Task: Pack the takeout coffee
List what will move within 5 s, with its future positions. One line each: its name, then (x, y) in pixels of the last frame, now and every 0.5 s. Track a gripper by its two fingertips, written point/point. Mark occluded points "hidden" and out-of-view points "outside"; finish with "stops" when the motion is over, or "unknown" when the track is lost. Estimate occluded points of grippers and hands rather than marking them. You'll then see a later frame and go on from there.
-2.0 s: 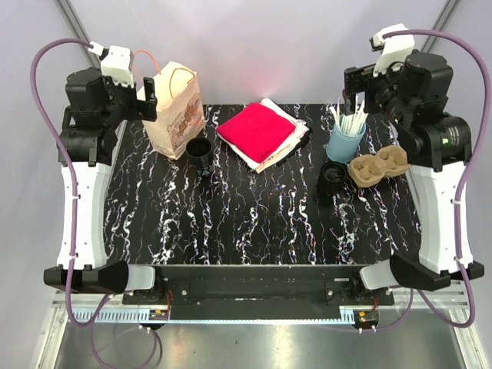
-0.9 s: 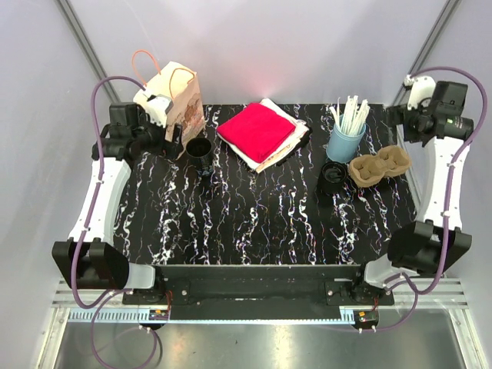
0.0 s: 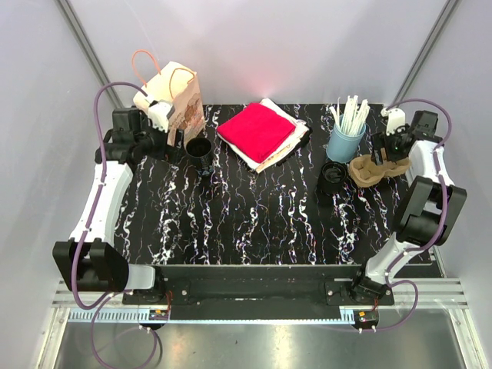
paper bag with orange handles: (173, 111) (173, 111) (173, 111) (173, 111) (173, 111) (173, 111) (173, 111) (171, 111) (165, 111) (159, 110) (150, 92)
brown pulp cup carrier: (378, 165) (378, 165) (378, 165) (378, 165) (379, 163) (381, 156) (384, 152) stops
robot's left gripper: (161, 142)/(185, 152) (162, 143)/(185, 152) (162, 143)/(185, 152) (163, 145)/(186, 154) (163, 145)/(186, 154) (163, 145)/(186, 154) (159, 134)/(183, 144) (150, 95)/(176, 109) (161, 105)/(171, 112) (159, 108)/(160, 109) (145, 93)/(145, 93)
robot's right gripper: (373, 159)/(392, 152) (372, 167)/(387, 161) (373, 168)/(386, 163) (375, 167)/(385, 163) (376, 166)/(384, 163) (380, 158)/(389, 155) (385, 150)/(395, 146) stops

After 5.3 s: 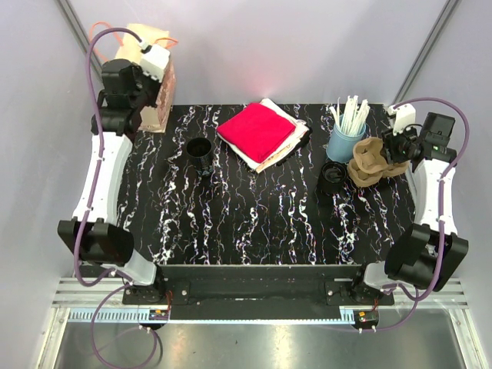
paper bag with orange handles: (145, 78) (218, 88) (245, 121) (247, 149) (247, 152) (243, 162) (247, 171) (250, 177) stops
brown pulp cup carrier: (382, 151) (382, 150) (382, 149) (382, 148) (383, 148) (383, 150) (383, 152) (383, 152) (383, 152) (383, 142) (368, 118)
robot's left gripper: (155, 83)/(155, 83) (211, 82)/(211, 82) (240, 119)/(240, 119) (250, 156)/(250, 156) (246, 159)/(246, 159) (236, 165)/(236, 165) (245, 181)/(245, 181) (261, 182)/(261, 182) (267, 179)/(267, 179) (265, 147)/(286, 172) (200, 102)/(230, 121)
robot's right gripper: (383, 152)/(393, 148) (383, 151)/(393, 147) (384, 150)/(394, 146) (384, 150)/(394, 146) (384, 149)/(395, 146) (385, 151)/(396, 148) (385, 154)/(396, 151) (385, 154)/(396, 151) (386, 154)/(397, 150) (385, 151)/(396, 148) (366, 126)/(377, 120)

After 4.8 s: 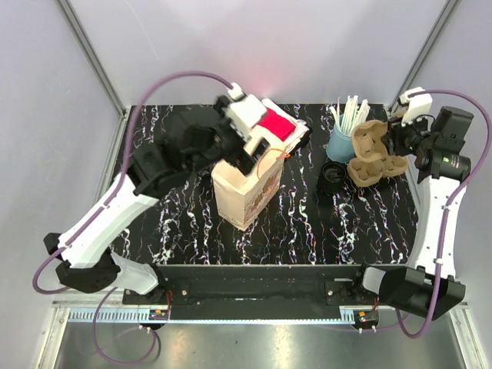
brown pulp cup carrier: (383, 136) (348, 94) (281, 105) (270, 120) (261, 136) (251, 151) (250, 157) (248, 162) (246, 166) (244, 170) (243, 173)
robot's left gripper: (239, 124)/(264, 149) (180, 99)/(210, 114) (187, 98)/(214, 113) (200, 103)/(224, 117) (207, 111)/(227, 122) (213, 115)/(220, 119) (212, 115)/(217, 117) (212, 115)/(217, 116) (213, 115)/(217, 116) stops
robot's right gripper: (383, 137)/(395, 133) (352, 98)/(363, 91) (284, 105)/(292, 96) (261, 129)/(269, 120) (253, 150)/(260, 140) (249, 155)/(255, 145) (247, 160)/(253, 149) (246, 168)/(252, 158) (245, 174)/(251, 164) (243, 175)/(249, 165) (240, 176)/(246, 166)

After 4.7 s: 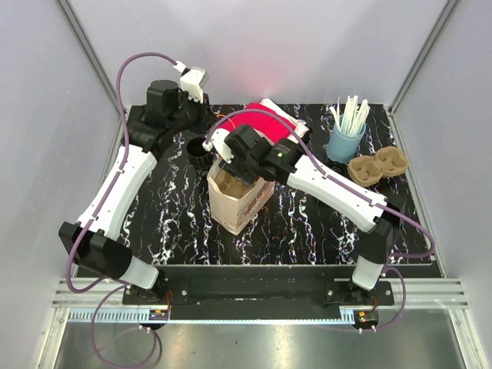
brown pulp cup carrier: (243, 171) (242, 173) (242, 174) (242, 175) (242, 175) (242, 176) (242, 178) (242, 180) (242, 181) stops
robot's right gripper: (242, 176)/(248, 166) (241, 177)/(247, 168) (241, 176)/(248, 167) (242, 175)/(249, 166) (242, 174)/(249, 166) (242, 175)/(249, 167) (241, 177)/(248, 169) (240, 180)/(248, 171) (238, 183)/(251, 168) (235, 184)/(253, 164) (235, 178)/(253, 157)

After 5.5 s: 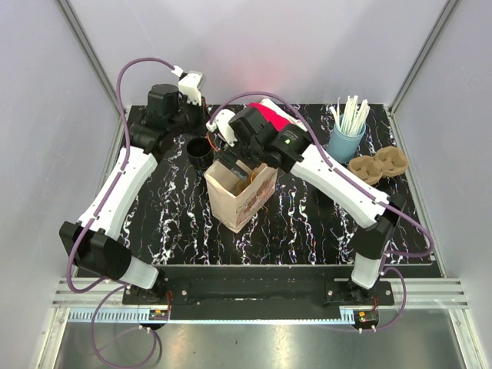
paper bag with orange handles: (241, 181) (241, 181) (241, 181) (241, 181) (241, 181) (241, 180) (247, 180) (252, 183) (241, 189) (230, 187) (209, 186)
brown pulp cup carrier: (242, 185) (242, 185) (242, 185) (242, 185) (242, 185) (243, 185) (244, 185) hidden (241, 197) (230, 195) (214, 192)
robot's left gripper: (214, 121)/(214, 121) (214, 121)/(214, 121) (215, 121)/(215, 121) (216, 122)/(216, 122) (220, 122)/(220, 122) (226, 125)/(226, 125) (233, 116)/(233, 116) (242, 134)/(242, 134) (241, 134)/(241, 134) (224, 137)/(224, 137) (195, 146)/(195, 146)
robot's right gripper: (239, 168)/(256, 144) (247, 156)/(264, 128) (271, 173)/(280, 140) (268, 184)/(274, 152) (265, 169)/(272, 138) (275, 156)/(279, 139) (269, 142)/(269, 142) (276, 168)/(276, 168) (272, 177)/(278, 147) (273, 168)/(281, 134) (274, 167)/(283, 132)

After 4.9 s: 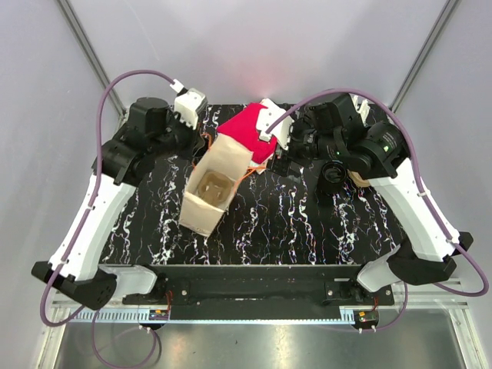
paper bag with orange handles: (215, 185) (196, 188) (176, 190) (161, 187) (155, 172) (151, 153) (140, 142) (131, 141) (129, 141) stops
brown pulp cup carrier: (214, 192) hidden hidden hidden hidden (151, 154) hidden hidden hidden hidden hidden
robot's left gripper: (204, 141)/(204, 141) (174, 147)/(174, 147) (145, 148)/(145, 148) (128, 137)/(128, 137) (126, 118)/(126, 118) (126, 101)/(126, 101) (120, 92)/(121, 92) (98, 93)/(129, 93) (114, 62)/(151, 74) (193, 124)/(209, 140) (200, 142)/(211, 157)
robot's right gripper: (274, 167)/(282, 133) (273, 167)/(282, 133) (273, 167)/(281, 133) (273, 167)/(281, 134) (273, 167)/(281, 134) (273, 167)/(281, 134) (272, 167)/(281, 133) (270, 166)/(279, 133) (274, 145)/(291, 117) (291, 142)/(312, 119) (298, 146)/(319, 125)

